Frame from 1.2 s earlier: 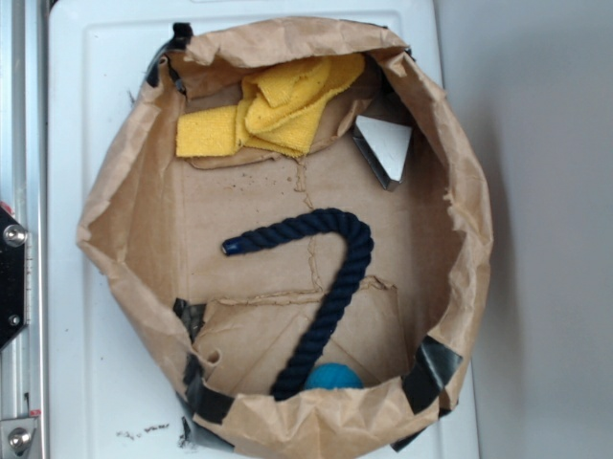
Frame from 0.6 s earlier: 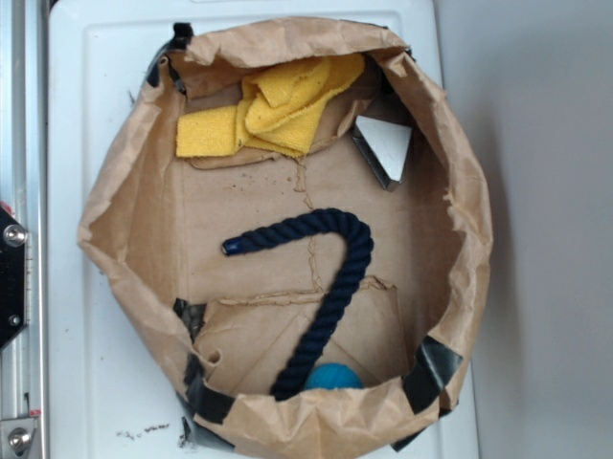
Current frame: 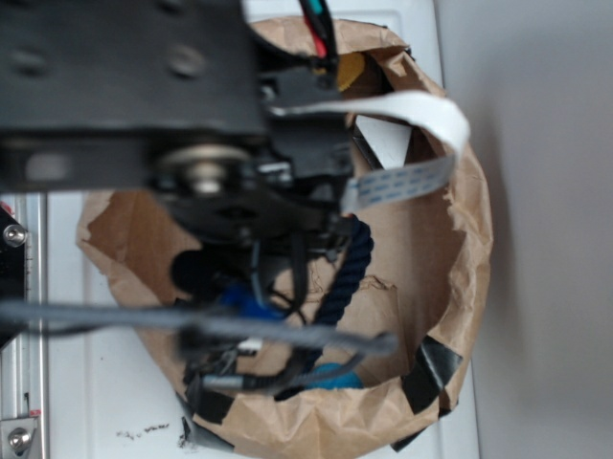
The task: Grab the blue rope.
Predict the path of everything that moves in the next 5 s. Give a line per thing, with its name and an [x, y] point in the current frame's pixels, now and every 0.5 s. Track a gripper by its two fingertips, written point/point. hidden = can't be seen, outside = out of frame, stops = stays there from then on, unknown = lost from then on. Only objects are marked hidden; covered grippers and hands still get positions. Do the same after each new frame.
black robot gripper: [230, 335]/[254, 172] [249, 299]/[271, 166] [256, 286]/[276, 164] [264, 273]/[281, 162] [276, 266]/[293, 164] [295, 270]/[315, 171] [303, 270]/[322, 172] [306, 273]/[326, 173] [310, 277]/[333, 178] [314, 261]/[327, 199] [298, 269]/[321, 186]

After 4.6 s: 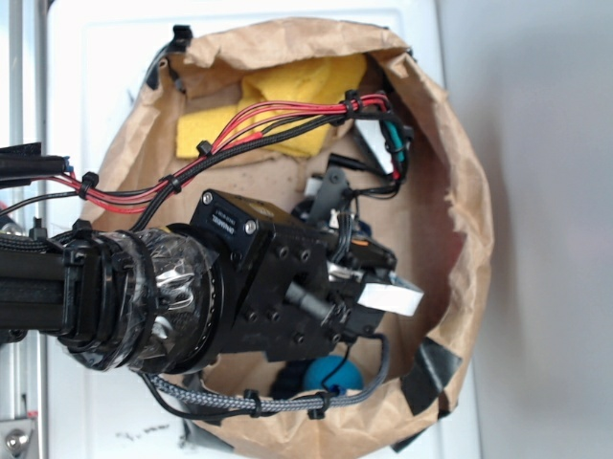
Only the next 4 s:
dark blue rope: [319, 281] [319, 281] [319, 281] [319, 281] [319, 281] [319, 283] [318, 290] [311, 289] [304, 280]
teal ball: [333, 384] [330, 392] [334, 388] [335, 390] [334, 391] [334, 389] [329, 392] [324, 397] [325, 396]
black robot gripper: [314, 258]/[326, 203] [294, 272]/[319, 181] [282, 268]/[316, 148] [299, 264]/[329, 144] [306, 281]/[335, 167] [310, 284]/[336, 190] [316, 271]/[332, 214] [316, 260]/[327, 222] [312, 253]/[323, 212]

